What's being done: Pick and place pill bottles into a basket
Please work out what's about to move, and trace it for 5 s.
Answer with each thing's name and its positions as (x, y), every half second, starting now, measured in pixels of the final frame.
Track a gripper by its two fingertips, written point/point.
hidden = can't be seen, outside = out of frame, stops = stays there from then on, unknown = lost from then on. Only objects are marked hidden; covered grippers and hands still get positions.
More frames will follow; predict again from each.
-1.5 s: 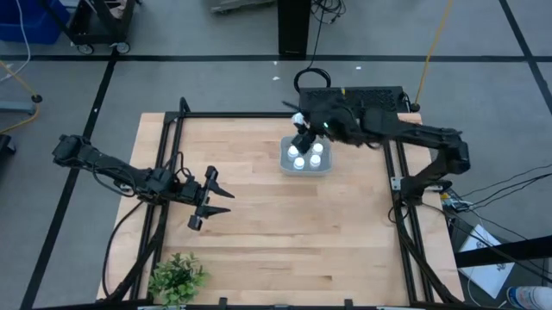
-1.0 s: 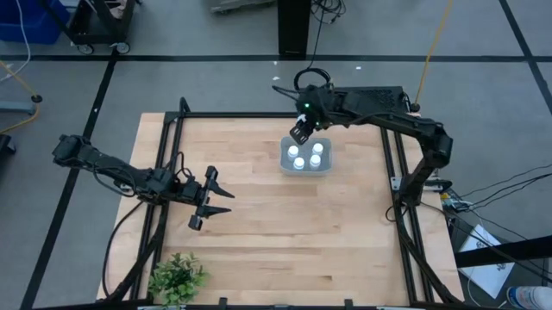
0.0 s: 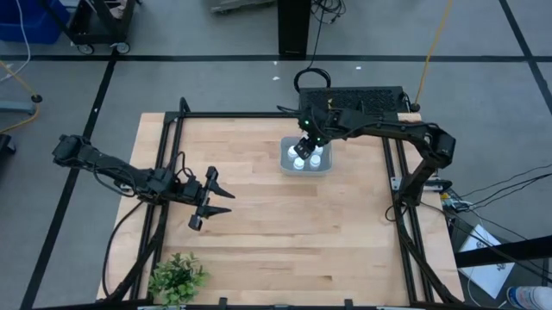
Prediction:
white pill bottle: (306, 136) (306, 140) (306, 144) (305, 148) (305, 150) (306, 153) stops
robot's left gripper: (235, 198)/(231, 210) (235, 198)/(231, 210) (235, 198)/(231, 210) (235, 197)/(231, 210) (235, 197)/(231, 210) (235, 197)/(231, 210) (235, 197)/(231, 209) (235, 197)/(231, 209) (235, 196)/(231, 209) (235, 196)/(232, 209) (235, 186)/(234, 199)
robot's right gripper: (302, 144)/(308, 139) (301, 147)/(307, 142) (301, 151)/(307, 146) (300, 151)/(306, 146) (301, 154)/(307, 149) (303, 155)/(308, 150) (302, 156)/(309, 150) (299, 157)/(305, 150) (299, 156)/(306, 149) (298, 150)/(305, 142) (301, 160)/(306, 148)

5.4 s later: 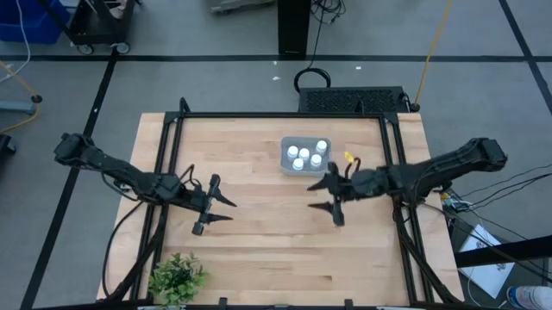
robot's left gripper: (237, 206)/(233, 218) (231, 206)/(228, 218) (231, 196)/(229, 207) (228, 182)/(226, 193) (225, 173)/(223, 183) (223, 171)/(222, 181) (223, 164)/(223, 173) stops
robot's right gripper: (308, 202)/(307, 188) (323, 227)/(319, 214) (338, 218)/(332, 206) (347, 210)/(342, 197) (352, 202)/(347, 190) (350, 204)/(345, 191) (350, 202)/(345, 189) (345, 193)/(343, 179) (343, 186)/(344, 172) stops

